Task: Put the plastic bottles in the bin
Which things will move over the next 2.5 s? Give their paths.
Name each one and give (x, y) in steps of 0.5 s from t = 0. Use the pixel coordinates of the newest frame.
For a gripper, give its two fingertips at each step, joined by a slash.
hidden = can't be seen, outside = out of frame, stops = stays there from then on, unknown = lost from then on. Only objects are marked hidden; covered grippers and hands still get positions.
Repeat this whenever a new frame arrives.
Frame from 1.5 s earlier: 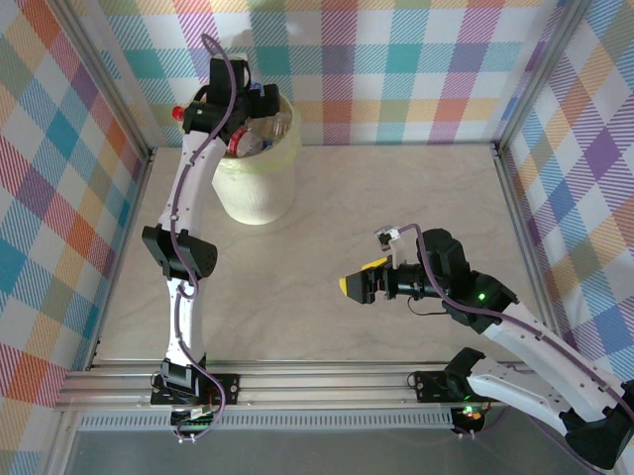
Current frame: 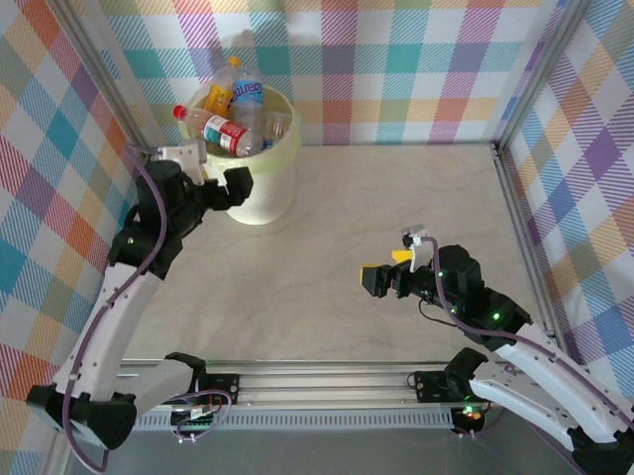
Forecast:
robot's left gripper: (208, 174)/(245, 170) (204, 231)/(239, 221) (194, 254)/(231, 249) (198, 239)/(233, 237) (201, 235)/(234, 233) (203, 234)/(236, 233)
robot's right gripper: (362, 267)/(391, 254) (365, 276)/(392, 261) (372, 269)/(405, 260) (375, 266)/(410, 258) (406, 234)/(442, 235) (417, 241)/(452, 241)

